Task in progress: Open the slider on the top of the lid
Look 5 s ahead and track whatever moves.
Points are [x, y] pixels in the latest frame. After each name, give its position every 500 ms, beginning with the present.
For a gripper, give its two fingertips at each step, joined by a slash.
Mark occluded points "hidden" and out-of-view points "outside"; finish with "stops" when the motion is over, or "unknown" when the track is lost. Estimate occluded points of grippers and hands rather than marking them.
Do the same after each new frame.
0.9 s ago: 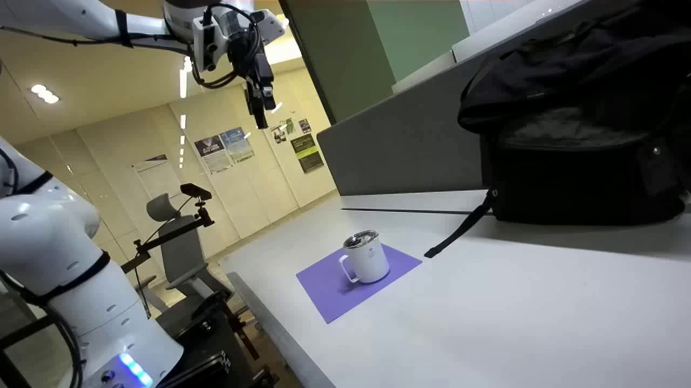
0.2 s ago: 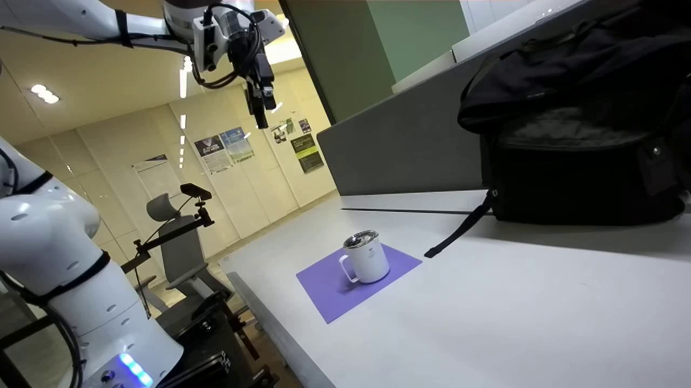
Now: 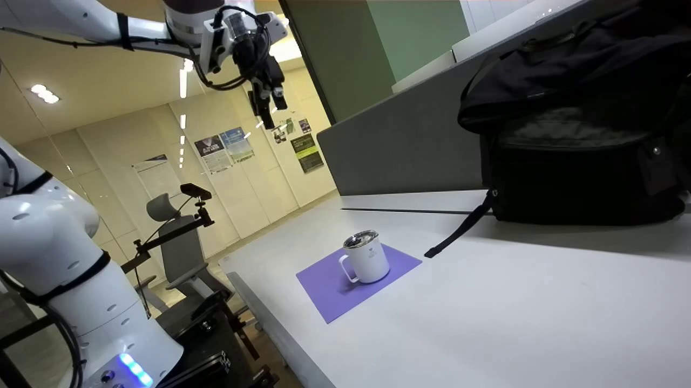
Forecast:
black robot gripper: [270, 129]/[283, 109] [303, 158]/[314, 145] [325, 188]/[331, 183] [330, 198]/[334, 195] [331, 202]/[335, 200] [343, 219]/[347, 216] [352, 235]/[355, 233] [355, 241]/[358, 239] stops

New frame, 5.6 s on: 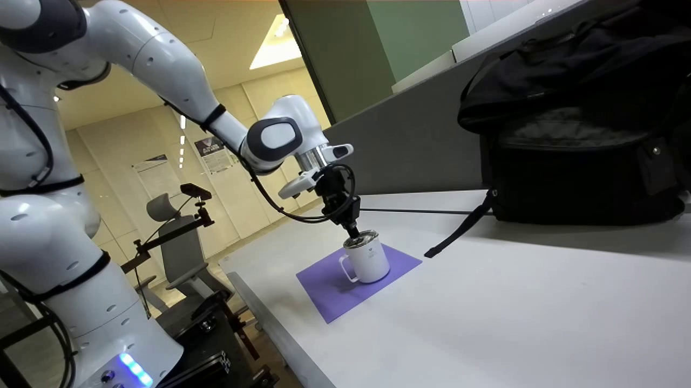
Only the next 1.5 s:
black robot gripper: [354, 238]/[358, 236] [357, 241]/[361, 239] [359, 241]/[362, 239] [354, 223]/[358, 221]

